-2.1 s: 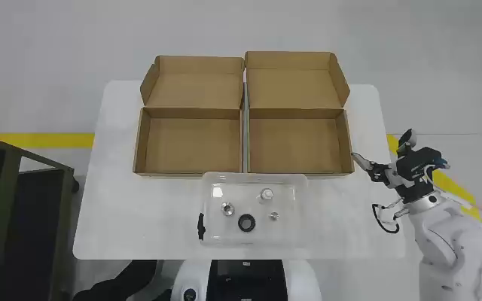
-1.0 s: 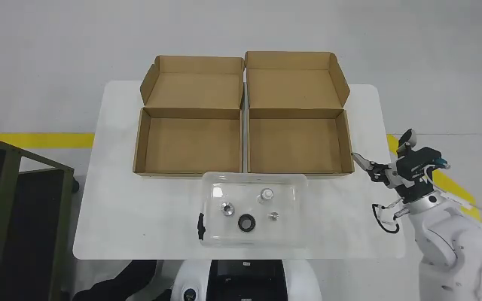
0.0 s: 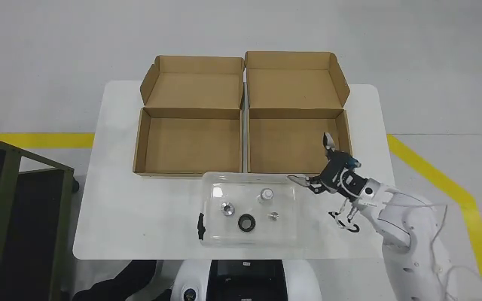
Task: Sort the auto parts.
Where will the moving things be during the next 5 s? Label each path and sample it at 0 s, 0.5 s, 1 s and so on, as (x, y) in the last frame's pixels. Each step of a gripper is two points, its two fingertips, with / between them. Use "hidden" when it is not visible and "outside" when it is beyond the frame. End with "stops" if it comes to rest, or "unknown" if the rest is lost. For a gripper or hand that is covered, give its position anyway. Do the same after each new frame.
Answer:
white spray bottle: (266, 196) (266, 196) (266, 196) (266, 196) (266, 196) (266, 196) (265, 196) (263, 195) (277, 175) (295, 151) (313, 127)
robot's right gripper: (287, 180)/(319, 136) (265, 212)/(283, 159) (259, 225)/(269, 172) (260, 225)/(267, 178) (262, 222)/(269, 177) (261, 213)/(266, 184) (259, 202)/(262, 188) (256, 202)/(258, 186) (250, 189)/(255, 170) (273, 159)/(282, 138) (300, 136)/(310, 113)

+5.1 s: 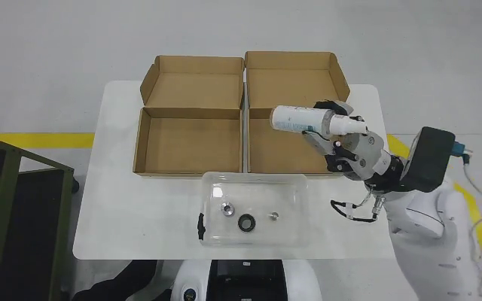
white spray bottle: (316, 122) (309, 122) (289, 132) (275, 139) (272, 142) (269, 144) stops
robot's right gripper: (306, 130)/(317, 108) (299, 127)/(310, 107) (272, 138)/(281, 123) (267, 143)/(276, 131) (265, 146)/(273, 135) (261, 148)/(268, 138) (255, 156)/(273, 129) (258, 169)/(282, 123) (261, 213)/(272, 158) (266, 231)/(273, 178) (269, 236)/(272, 190)

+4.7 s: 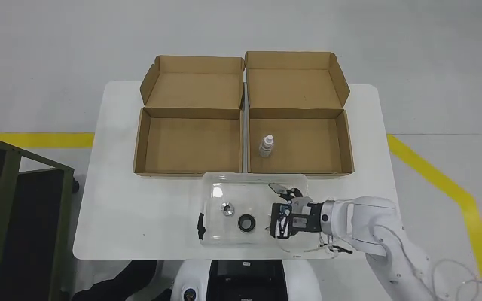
small silver-capped vial: hidden hidden hidden hidden hidden hidden (261, 165) (264, 155) (277, 149) (292, 146) (292, 147)
robot's right gripper: (267, 232)/(272, 185) (270, 234)/(273, 192) (272, 229)/(273, 199) (271, 217)/(271, 211) (266, 209)/(266, 202) (258, 186)/(260, 178) (256, 168)/(259, 159) (261, 159)/(265, 149) (270, 152)/(274, 145) (293, 145)/(297, 140) (289, 148)/(291, 142)

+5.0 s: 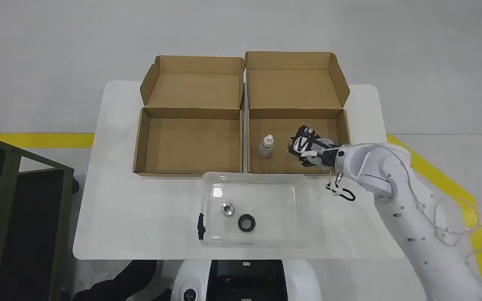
black cylindrical sleeve: (246, 223) (246, 223) (246, 223) (246, 223) (246, 223) (246, 223) (246, 223) (246, 223) (246, 222) (244, 221) (245, 210)
robot's right gripper: (289, 148)/(291, 142) (284, 150)/(286, 145) (279, 156)/(284, 144) (281, 151)/(293, 123) (267, 184)/(275, 152) (256, 220)/(258, 186) (259, 232)/(258, 195) (256, 238)/(254, 198) (245, 238)/(243, 202) (240, 233)/(238, 210) (242, 222)/(242, 198)

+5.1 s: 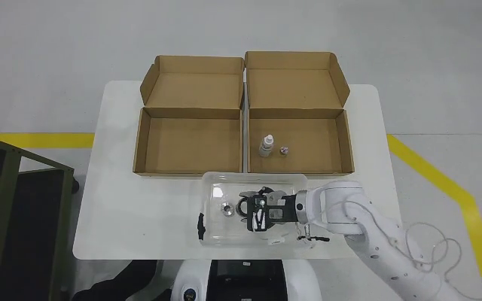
black cylindrical sleeve: (246, 207) (249, 184) (249, 170) (246, 165) (236, 161) (221, 152) (216, 152) (219, 154) (221, 156) stops
robot's right gripper: (242, 220)/(242, 196) (243, 199)/(246, 170) (241, 186)/(246, 155) (241, 179)/(247, 148) (229, 175)/(233, 148) (213, 164)/(218, 139) (210, 161)/(215, 140) (212, 162)/(218, 143) (213, 169)/(222, 139) (207, 162)/(218, 120) (213, 207)/(216, 158)

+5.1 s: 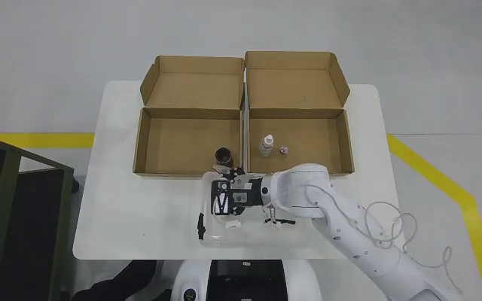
silver metal fitting: hidden hidden hidden hidden (224, 195) (224, 177) (231, 157) (226, 153) (210, 155) (202, 154) hidden
robot's right gripper: (215, 216)/(216, 166) (221, 234)/(219, 188) (224, 226)/(223, 199) (221, 214)/(221, 201) (219, 205)/(219, 191) (215, 191)/(216, 173) (224, 164)/(227, 144) (218, 162)/(222, 144) (202, 162)/(206, 147) (194, 160)/(197, 147) (190, 160)/(192, 148)

